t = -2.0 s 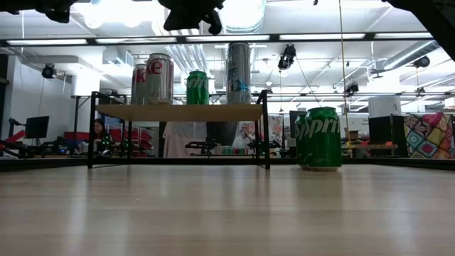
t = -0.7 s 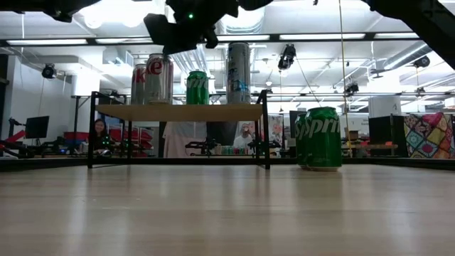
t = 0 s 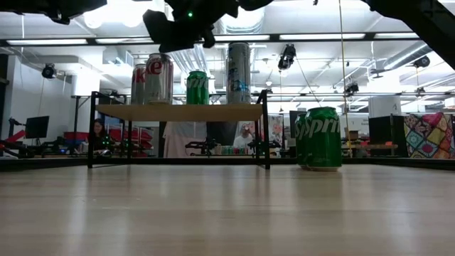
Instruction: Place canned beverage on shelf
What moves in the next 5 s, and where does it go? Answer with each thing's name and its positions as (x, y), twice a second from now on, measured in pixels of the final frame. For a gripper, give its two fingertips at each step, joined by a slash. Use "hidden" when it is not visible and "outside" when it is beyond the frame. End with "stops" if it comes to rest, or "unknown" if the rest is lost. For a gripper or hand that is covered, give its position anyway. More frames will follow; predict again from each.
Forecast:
robot's left gripper: (106, 2)/(106, 2) outside outside (159, 31)/(159, 31) (161, 50)/(161, 50) (157, 53)/(157, 53) (155, 53)/(155, 53) (156, 57)/(156, 57) (158, 45)/(158, 45) (153, 54)/(153, 54) (152, 57)/(152, 57)
robot's right gripper: (161, 51)/(162, 51) (179, 9)/(180, 9) outside outside outside outside stops

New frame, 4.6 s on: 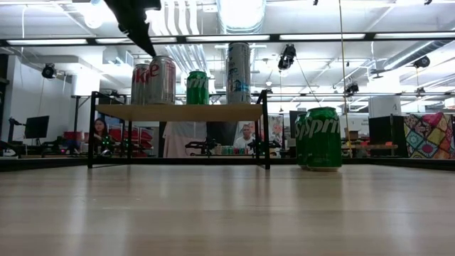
silver Diet Coke can: (162, 80) (160, 80) (159, 80) (157, 80) (154, 80) (154, 80) (154, 80) (151, 79) stops
robot's left gripper: (153, 55)/(153, 55) (153, 56)/(153, 56) (156, 52)/(156, 52) (160, 56)/(160, 56) (152, 56)/(152, 56) (166, 46)/(166, 46) (171, 59)/(171, 59) (164, 58)/(164, 58) (140, 44)/(140, 44) (141, 53)/(141, 53) (142, 53)/(142, 53)

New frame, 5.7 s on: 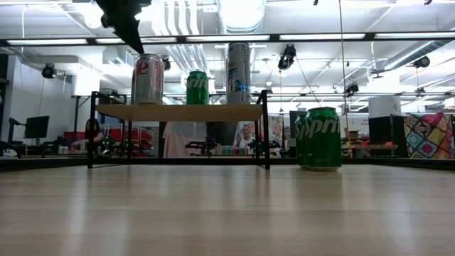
silver Diet Coke can: (149, 79) (149, 79) (147, 79) (145, 79) (145, 79) (144, 79) (142, 79) (139, 79) (136, 79) stops
robot's left gripper: (141, 53)/(141, 53) (139, 55)/(139, 55) (138, 54)/(138, 54) (149, 42)/(149, 42) (170, 50)/(170, 50) (166, 62)/(166, 62) (158, 65)/(158, 65) (151, 66)/(151, 66) (142, 60)/(142, 60) (138, 45)/(138, 45) (137, 25)/(137, 25)

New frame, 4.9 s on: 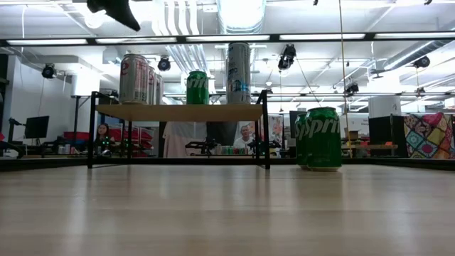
robot's left gripper: (137, 31)/(137, 31) (134, 20)/(134, 20) (130, 15)/(130, 15) (126, 9)/(126, 9) (120, 1)/(120, 1) outside outside stops
robot's right gripper: outside (279, 16)/(279, 16) (302, 47)/(302, 47) (318, 71)/(318, 71) (329, 73)/(329, 73) (309, 75)/(311, 75) (312, 86)/(332, 87) (305, 101)/(331, 101) (310, 111)/(335, 108) (309, 129)/(336, 126) (315, 130)/(337, 127)

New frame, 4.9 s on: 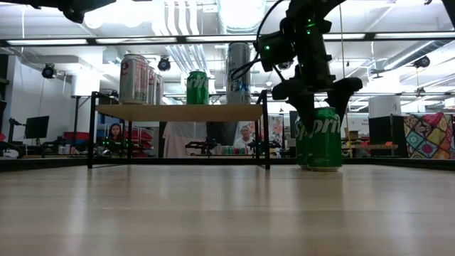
green Sprite can: (323, 139) (315, 100) (279, 89) (242, 78) (216, 74) (204, 72) (192, 71) (183, 71) (179, 58) (162, 20) (139, 2)
robot's left gripper: (115, 1)/(115, 1) (127, 6)/(127, 6) outside (144, 8)/(144, 8) (154, 51)/(154, 51) (163, 60)/(161, 62) (171, 68)/(177, 76) (178, 73)/(184, 81) (177, 67)/(183, 71) (166, 21)/(166, 14) outside
robot's right gripper: (314, 131)/(337, 128) (306, 88)/(329, 93) (255, 42)/(274, 61) (229, 39)/(245, 58) (217, 58)/(234, 70) (205, 61)/(224, 74) (193, 50)/(213, 65) (182, 52)/(202, 68) (181, 32)/(203, 53) outside outside

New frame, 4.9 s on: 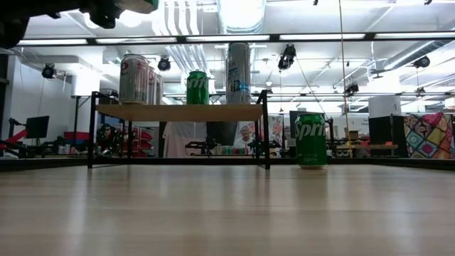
green Sprite can: (139, 1) (139, 2) (140, 3) (140, 4) (145, 5) (159, 7) (170, 18) (178, 36) (187, 55) (182, 67) (182, 70)
robot's left gripper: outside outside outside outside outside (152, 14)/outside (141, 18)/(149, 12) outside outside outside outside
robot's right gripper: outside outside outside outside outside outside outside/(190, 3) (170, 13)/(186, 26) (176, 32)/(194, 43) (174, 47)/(193, 58) (168, 48)/(188, 57)

